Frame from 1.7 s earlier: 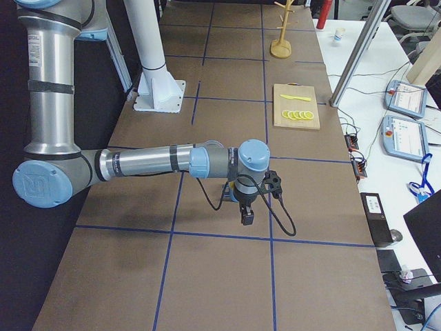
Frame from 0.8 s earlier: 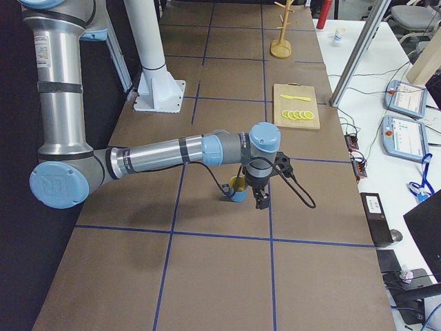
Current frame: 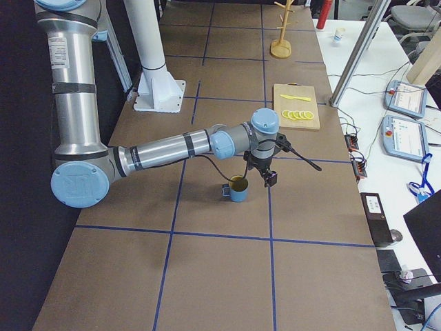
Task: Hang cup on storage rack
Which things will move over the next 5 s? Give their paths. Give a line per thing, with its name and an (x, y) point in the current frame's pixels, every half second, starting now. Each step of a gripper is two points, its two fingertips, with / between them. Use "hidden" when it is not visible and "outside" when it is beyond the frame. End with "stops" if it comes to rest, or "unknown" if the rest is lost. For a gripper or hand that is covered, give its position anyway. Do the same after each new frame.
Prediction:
blue cup with yellow interior: (237, 190) (237, 190) (237, 190) (237, 190) (237, 190) (238, 182) (242, 167) (244, 145) (242, 120) (240, 106) (238, 99)
robot's right gripper: (251, 170)/(266, 186) (246, 175)/(262, 189) (240, 182)/(254, 196) (237, 184)/(251, 198) (237, 187)/(248, 198) (243, 187)/(244, 188) (246, 172)/(247, 173) (247, 147)/(247, 148) (242, 123)/(242, 124) (236, 104)/(236, 104) (235, 93)/(235, 94)

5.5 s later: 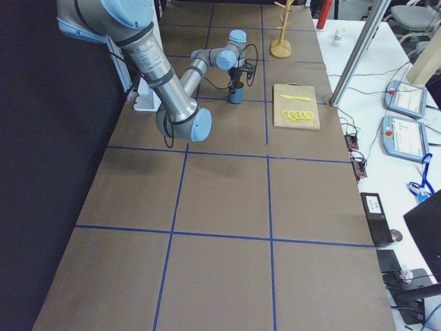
robot's left gripper: outside outside outside outside outside outside outside outside (249, 6)/(242, 7) (251, 23)/(240, 25) (248, 44)/(236, 48)
robot's right gripper: (234, 93)/(233, 94) (237, 88)/(233, 94) (244, 79)/(239, 90) (252, 98)/(252, 111) (258, 130)/(262, 145) (247, 176)/(255, 195) (225, 211)/(233, 234) (225, 214)/(230, 238) (227, 212)/(232, 236) stops

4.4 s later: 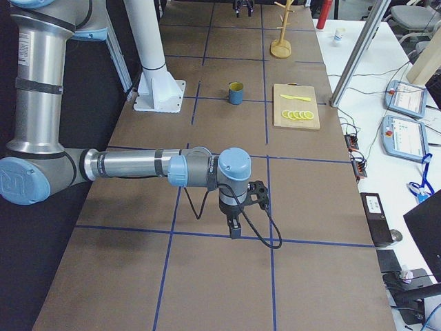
blue cup with yellow interior: (236, 93) (236, 93) (236, 93) (236, 93) (236, 93) (236, 93) (236, 94) (237, 91) (241, 82) (255, 63) (277, 36)
robot's left gripper: (250, 19)/(239, 20) (249, 37)/(237, 41) (241, 62)/(229, 66) (235, 78)/(223, 83) (235, 86)/(223, 91) (235, 89)/(225, 94) (233, 92)/(230, 93) (234, 91)/(231, 92) (236, 85)/(234, 86) (244, 64)/(244, 63) (266, 37)/(268, 33)

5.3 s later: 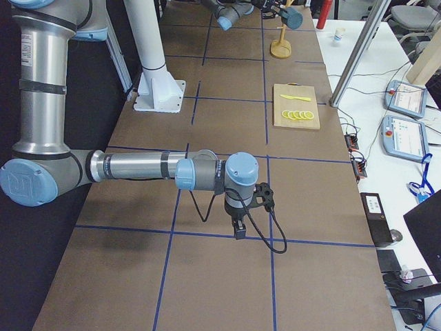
blue cup with yellow interior: (292, 18) (295, 14) (298, 11) (302, 7) (300, 9) (297, 11) (295, 13) (293, 14) stops
robot's left gripper: (284, 19)/(286, 15) (299, 7)/(301, 3) (299, 7)/(301, 3) (297, 7)/(299, 3) (294, 8)/(296, 4) (292, 10)/(294, 6) (290, 12)/(292, 8) (288, 12)/(290, 9) (288, 14)/(289, 10) (287, 15)/(290, 10) (281, 16)/(288, 3)

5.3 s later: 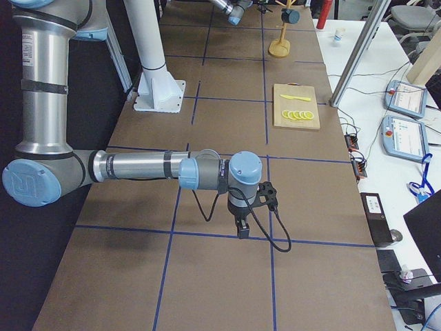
robot's left gripper: (274, 12)/outside (260, 2)/outside (254, 10)/outside (257, 13)/(255, 9) (262, 10)/(257, 13) outside/(262, 7) outside outside outside/(244, 2) outside/(242, 3) outside/(240, 2)
robot's right gripper: (235, 211)/(241, 234) (235, 211)/(240, 234) (235, 212)/(240, 235) (237, 214)/(242, 238) (236, 215)/(241, 239) (236, 217)/(240, 241) (235, 218)/(240, 242) (233, 221)/(237, 245) stops

